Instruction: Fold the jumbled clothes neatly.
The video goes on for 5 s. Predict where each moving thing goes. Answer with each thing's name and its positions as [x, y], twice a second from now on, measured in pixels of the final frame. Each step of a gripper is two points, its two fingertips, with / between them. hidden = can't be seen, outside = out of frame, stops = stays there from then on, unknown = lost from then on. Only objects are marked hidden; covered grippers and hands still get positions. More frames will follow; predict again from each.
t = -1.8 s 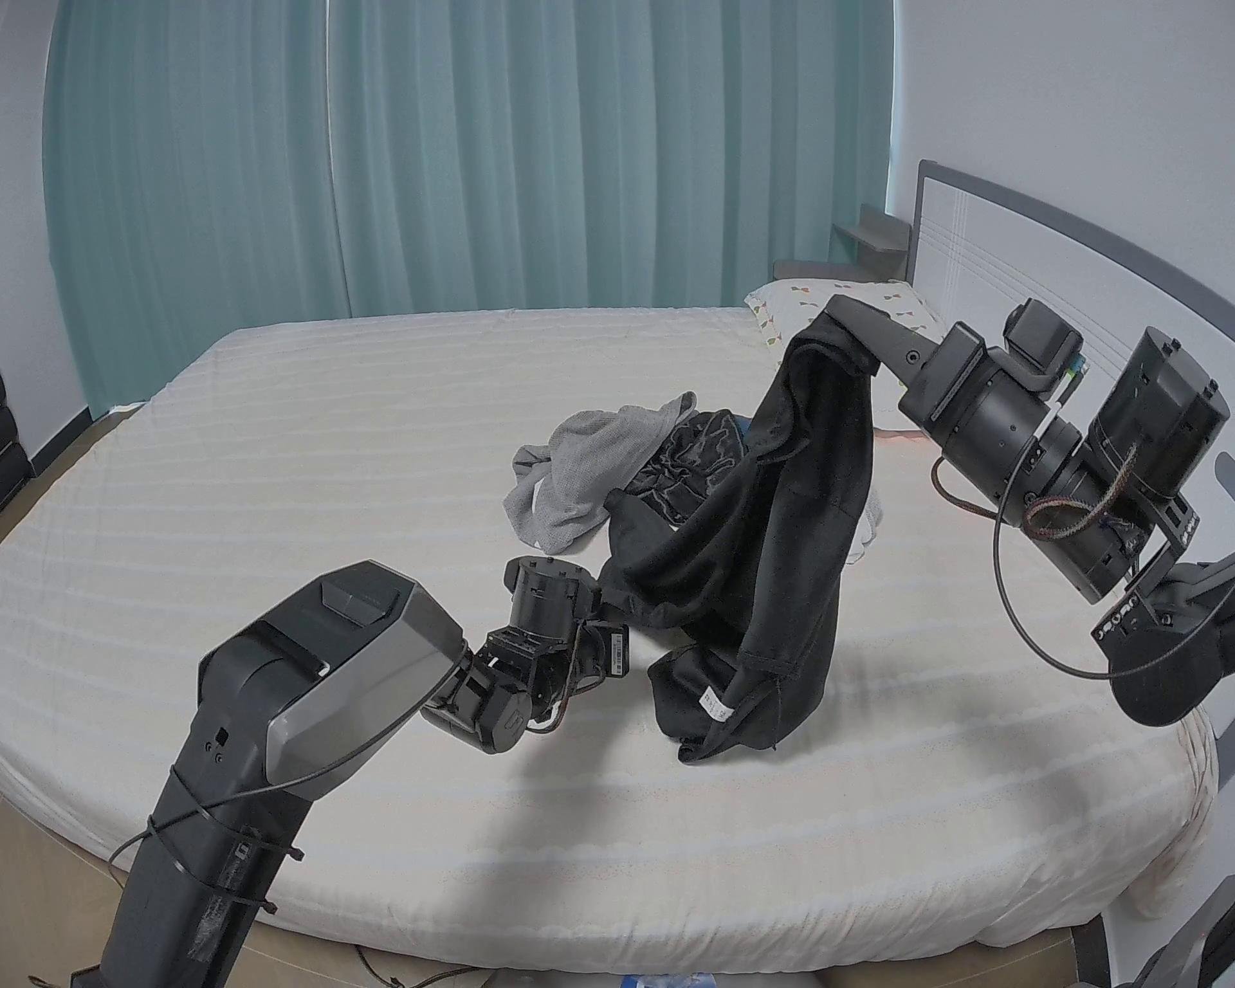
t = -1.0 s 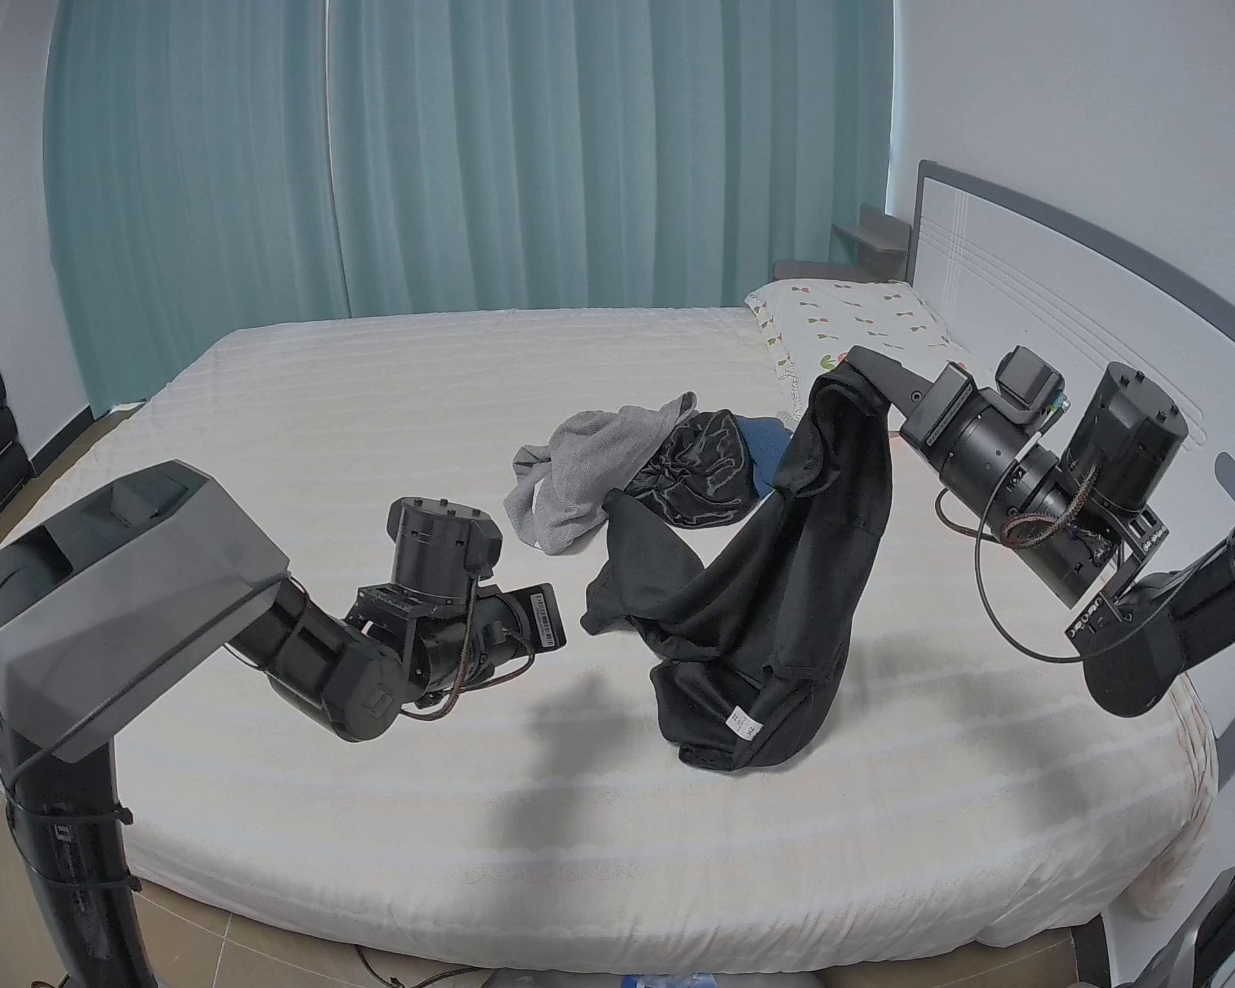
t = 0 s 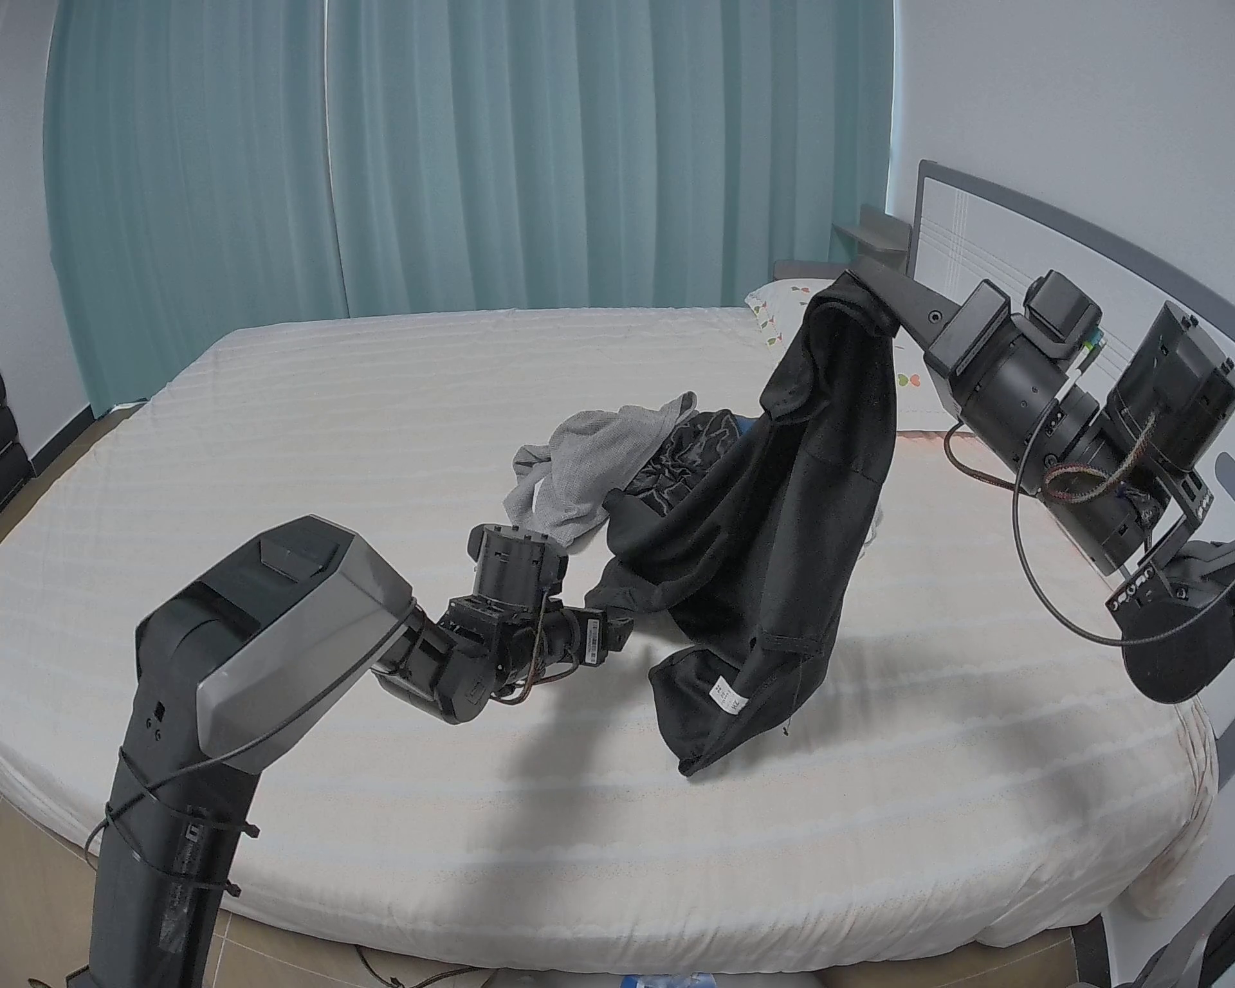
black T-shirt: [758, 538] [756, 535] [756, 540] [738, 567] [720, 594] [702, 621] [699, 619] [691, 614] [695, 612] [697, 629] [687, 650]
robot's left gripper: [541, 613]/[625, 625] [569, 608]/[637, 621] [587, 592]/[593, 592] [528, 615]/[534, 613] [467, 590]/[473, 588] [466, 598]/[472, 596] [459, 609]/[466, 607] [458, 609]/[465, 607] [440, 607]/[446, 605] [421, 604]/[427, 601] [389, 599]/[395, 596]
robot's right gripper: [861, 260]/[863, 265] [856, 251]/[858, 256] [854, 266]/[856, 270] [835, 345]/[838, 348] [854, 374]/[858, 377] [856, 420]/[859, 423] [849, 437]/[853, 439] [846, 440]/[850, 443] [844, 442]/[848, 445] [812, 425]/[817, 427] [860, 474]/[865, 476]

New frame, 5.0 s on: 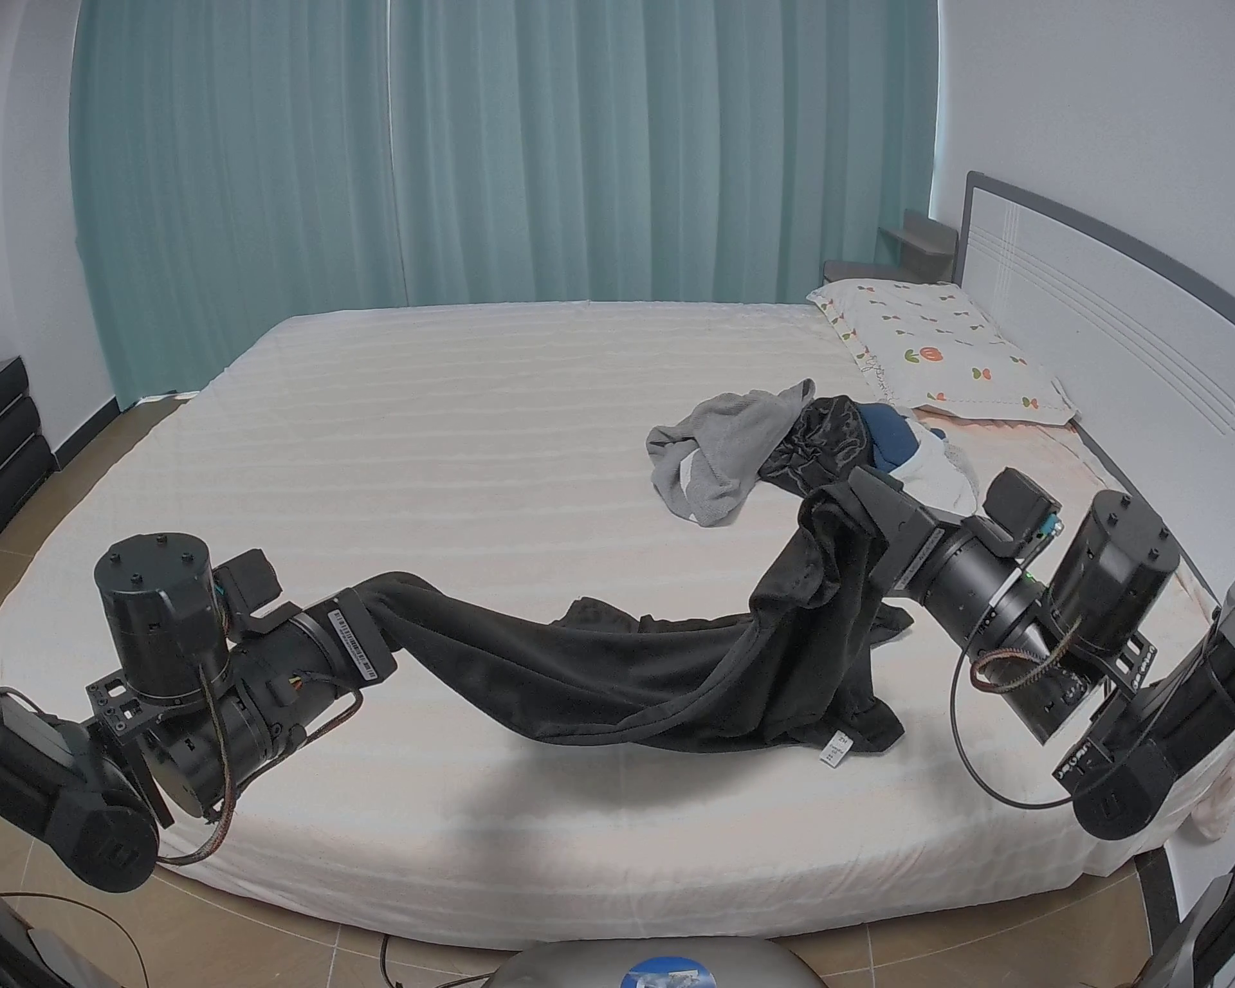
black T-shirt: [687, 650] [710, 655] [733, 659] [739, 664] [744, 663] [749, 656] [748, 642] [734, 594] [720, 554] [702, 565] [684, 649]
robot's left gripper: [389, 599]/[395, 596] [375, 604]/[382, 602] [383, 616]/[389, 614] [389, 614]/[395, 612] [390, 616]/[396, 614] [385, 631]/[391, 628] [385, 624]/[392, 623] [325, 558]/[332, 556] [288, 374]/[294, 369] [362, 379]/[370, 375] [418, 466]/[424, 463]
robot's right gripper: [860, 474]/[865, 476] [886, 498]/[891, 499] [894, 492]/[898, 494] [893, 491]/[898, 493] [894, 489]/[899, 491] [898, 476]/[902, 478] [934, 449]/[938, 451] [1024, 355]/[1027, 358] [1097, 121]/[1100, 127] [942, 174]/[947, 178] [859, 304]/[864, 307]

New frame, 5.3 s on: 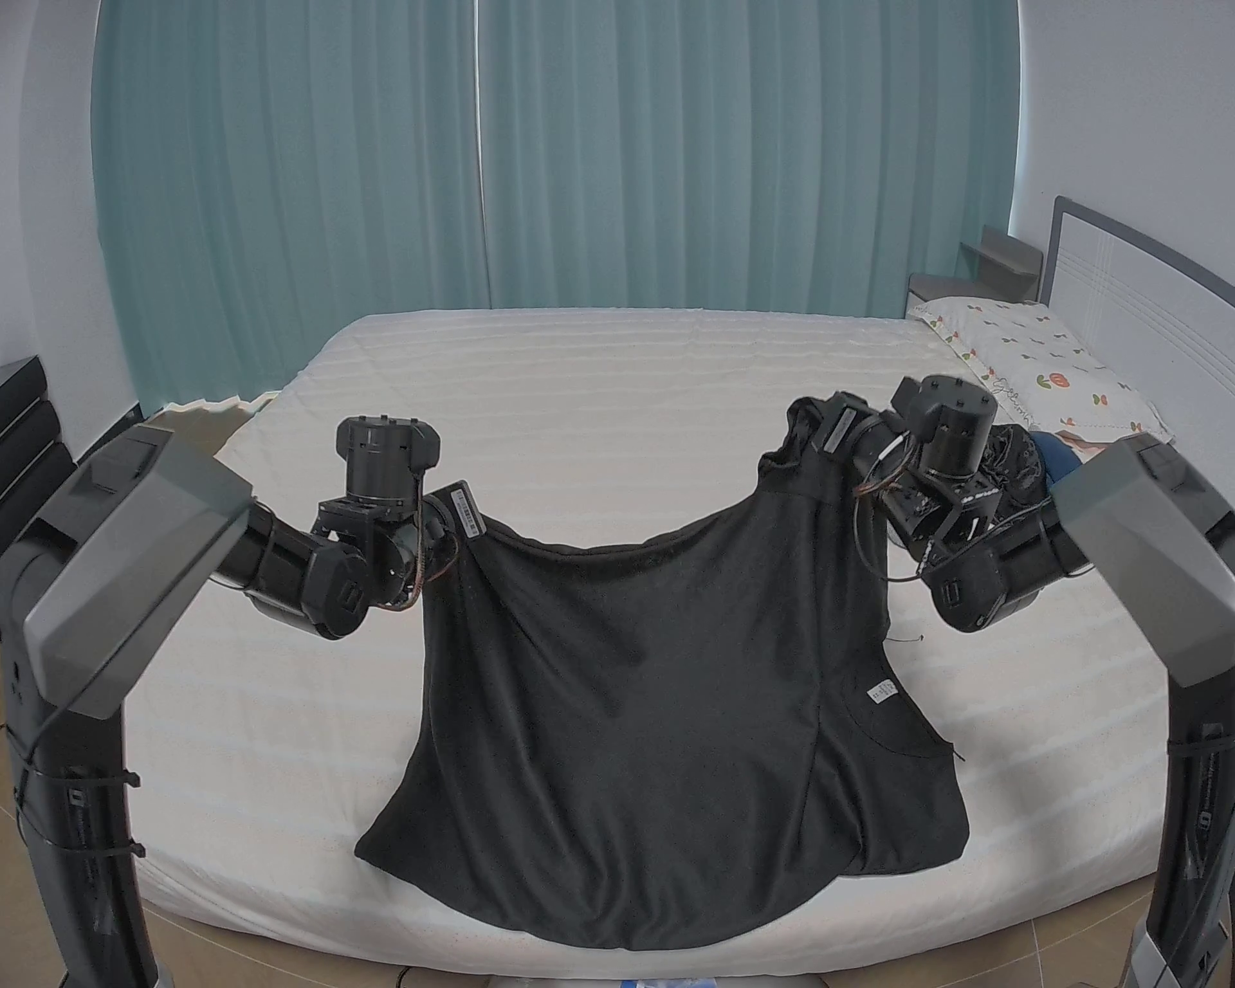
black T-shirt: [668, 708] [664, 743] [663, 740] [662, 736] [662, 737] [663, 736] [667, 732] [666, 736] [666, 737] [665, 734] [665, 698]
robot's left gripper: [442, 517]/[447, 515] [430, 599]/[494, 573] [394, 612]/[460, 571] [367, 576]/[425, 523] [380, 612]/[438, 559] [386, 638]/[440, 580] [406, 629]/[459, 570] [427, 621]/[480, 564] [451, 611]/[500, 566] [467, 588]/[470, 585] [446, 549]/[449, 546]
robot's right gripper: [840, 400]/[844, 402] [799, 513]/[858, 533] [846, 492]/[894, 546] [859, 506]/[902, 563] [842, 560]/[885, 612] [854, 561]/[857, 563] [876, 467]/[878, 470] [850, 508]/[891, 560] [867, 527]/[908, 580] [853, 566]/[878, 596] [866, 506]/[868, 509]

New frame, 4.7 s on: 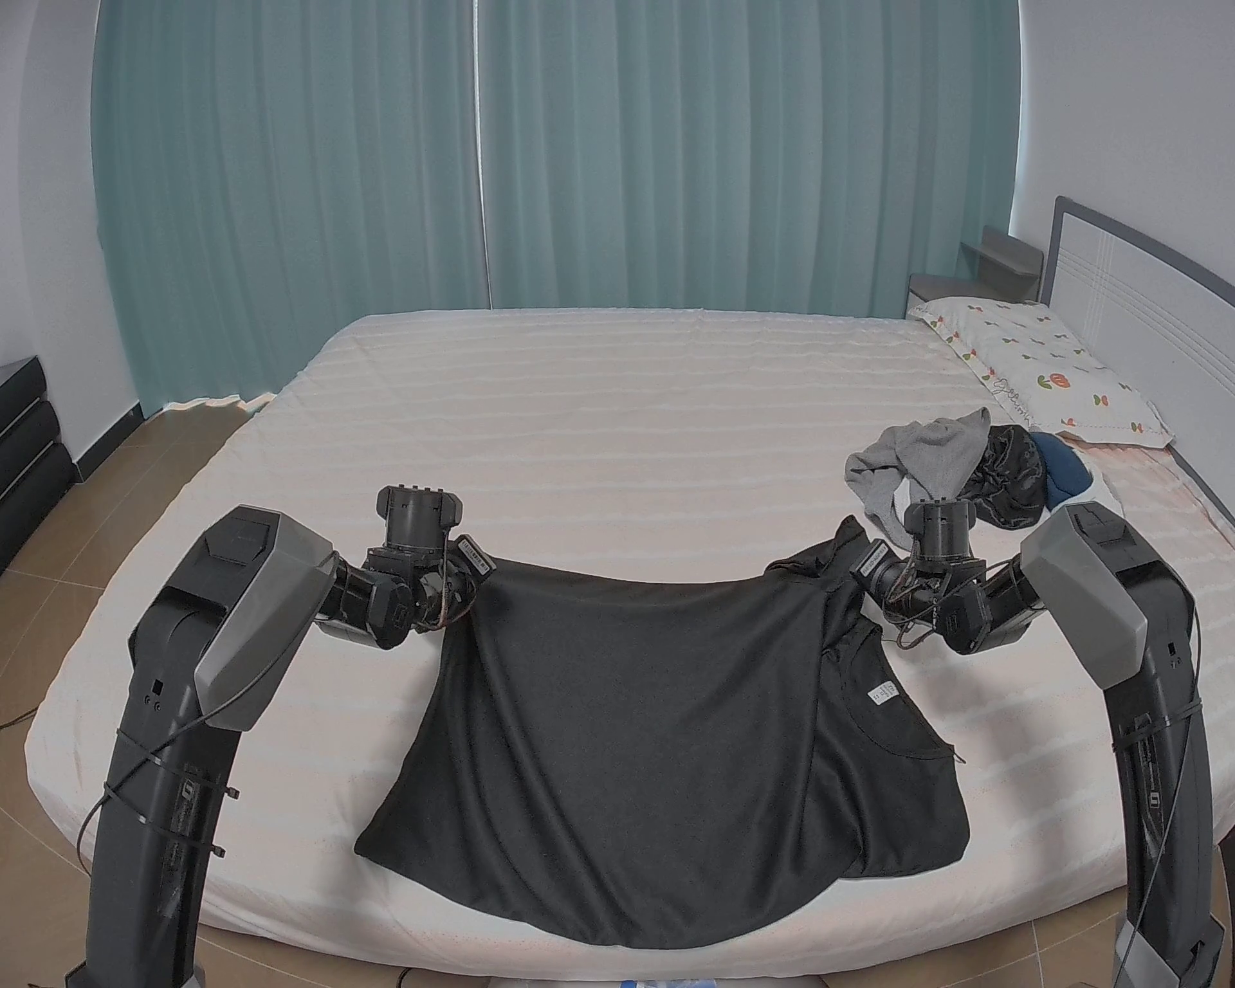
black T-shirt: [664, 731] [666, 675] [664, 686] [662, 695] [662, 695] [662, 673] [662, 652] [651, 652] stops
robot's left gripper: [463, 578]/[466, 575] [435, 532]/[438, 529] [416, 574]/[459, 531] [388, 616]/[442, 563] [363, 681]/[423, 621] [371, 772]/[431, 714] [374, 779]/[432, 723] [375, 781]/[432, 724] [350, 781]/[408, 725] [347, 764]/[403, 709] [364, 734]/[367, 730]
robot's right gripper: [857, 572]/[860, 575] [872, 469]/[874, 472] [848, 501]/[884, 540] [871, 527]/[914, 577] [898, 598]/[943, 654] [918, 677]/[961, 734] [923, 681]/[964, 739] [923, 682]/[965, 739] [921, 685]/[963, 742] [914, 692]/[958, 748] [898, 697]/[943, 750]

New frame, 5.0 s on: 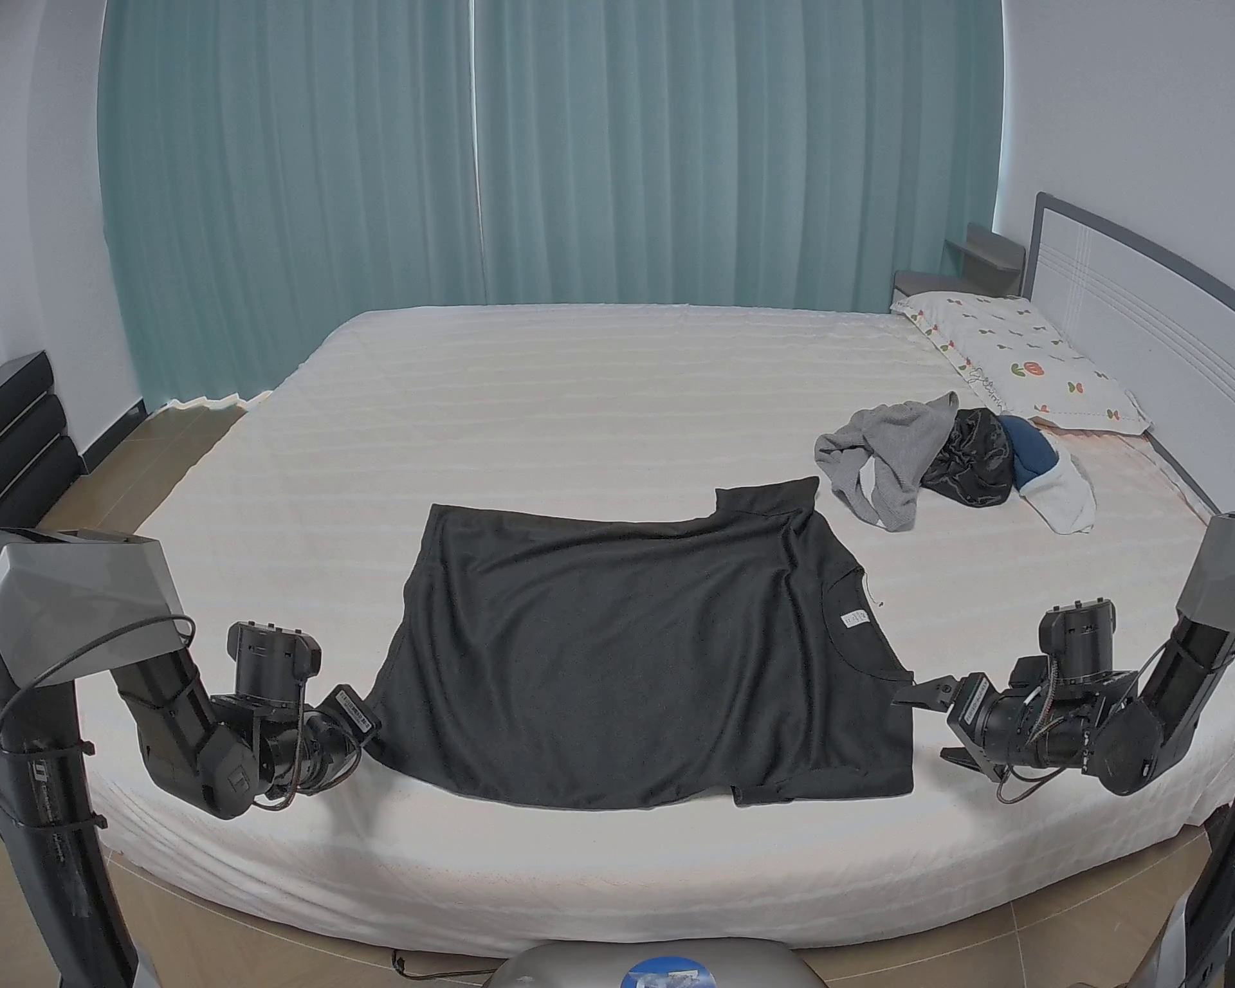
black T-shirt: [643, 652] [643, 649] [639, 634] [635, 618] [633, 609] [633, 608] [633, 608] [633, 608] [633, 609] [636, 621] [637, 651]
robot's left gripper: [364, 734]/[367, 730] [344, 703]/[347, 699] [336, 667]/[339, 663] [333, 639]/[336, 634] [344, 658]/[346, 653] [345, 668]/[348, 663] [343, 678]/[346, 673] [342, 680]/[345, 676] [340, 679]/[343, 674] [321, 682]/[325, 678] [301, 729]/[306, 727]
robot's right gripper: [898, 697]/[943, 750] [870, 696]/[917, 744] [891, 658]/[893, 661] [879, 553]/[881, 556] [859, 553]/[862, 556] [849, 534]/[893, 586] [836, 608]/[884, 659] [790, 646]/[843, 692] [815, 674]/[818, 676] [882, 675]/[884, 678] [957, 737]/[960, 739]

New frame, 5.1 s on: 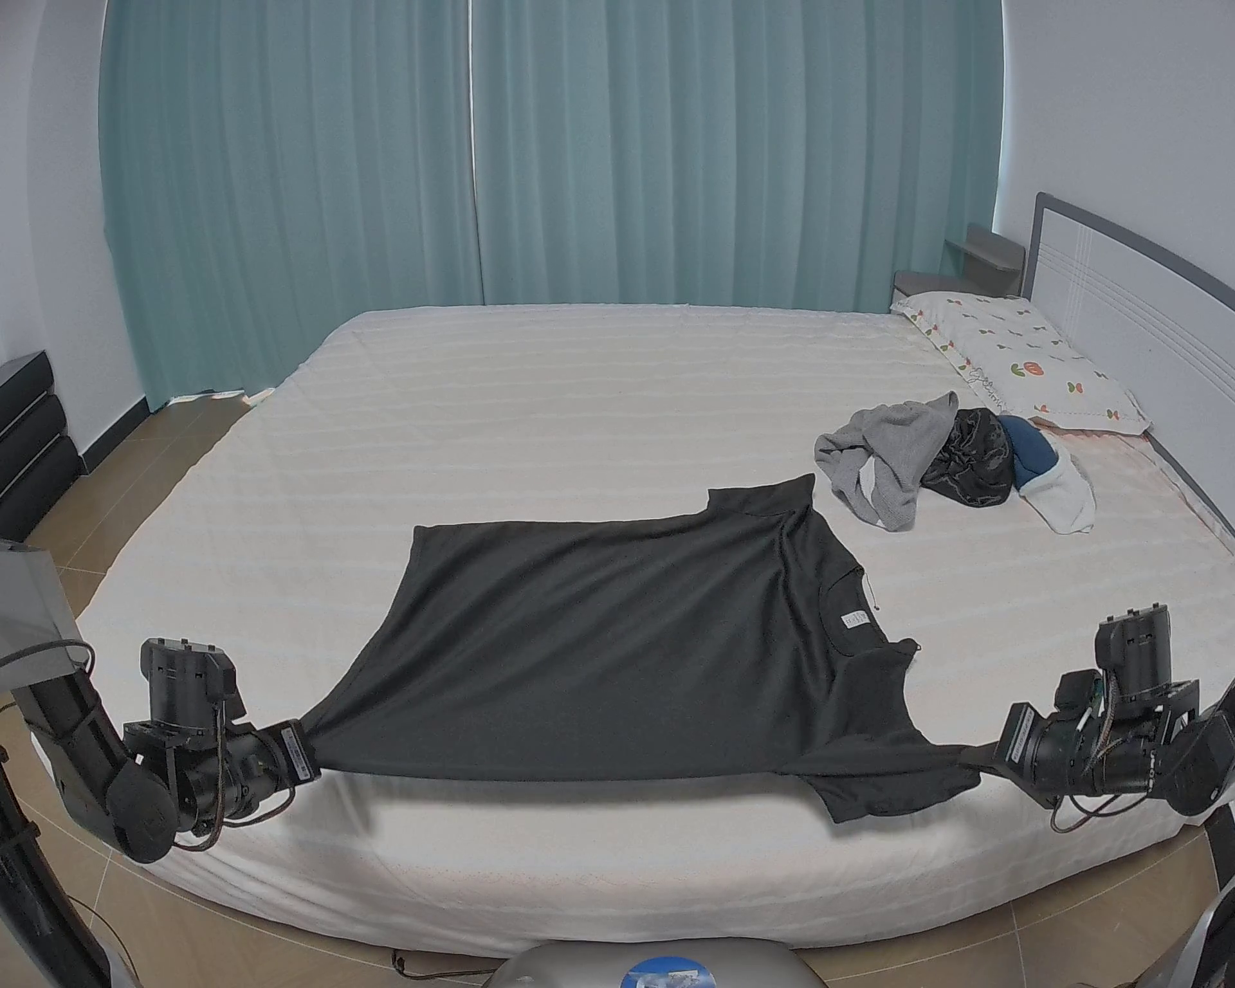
black T-shirt: [637, 658] [629, 690] [629, 695] [629, 695] [629, 695] [633, 697] [637, 700] [637, 700] [649, 702] [658, 712] [660, 738]
robot's left gripper: [299, 750]/[304, 749] [293, 812]/[299, 811] [268, 819]/[351, 814] [273, 778]/[353, 761] [277, 771]/[354, 748] [277, 774]/[354, 750] [277, 773]/[354, 750] [277, 765]/[354, 742] [276, 758]/[352, 734] [277, 753]/[351, 724] [280, 744]/[352, 711]
robot's right gripper: [964, 754]/[967, 757] [966, 829]/[970, 831] [913, 807]/[976, 830] [881, 752]/[943, 778] [895, 760]/[904, 764] [927, 786]/[930, 787] [944, 813]/[948, 813] [917, 771]/[983, 785] [934, 708]/[993, 737] [935, 687]/[993, 721] [933, 686]/[990, 721]

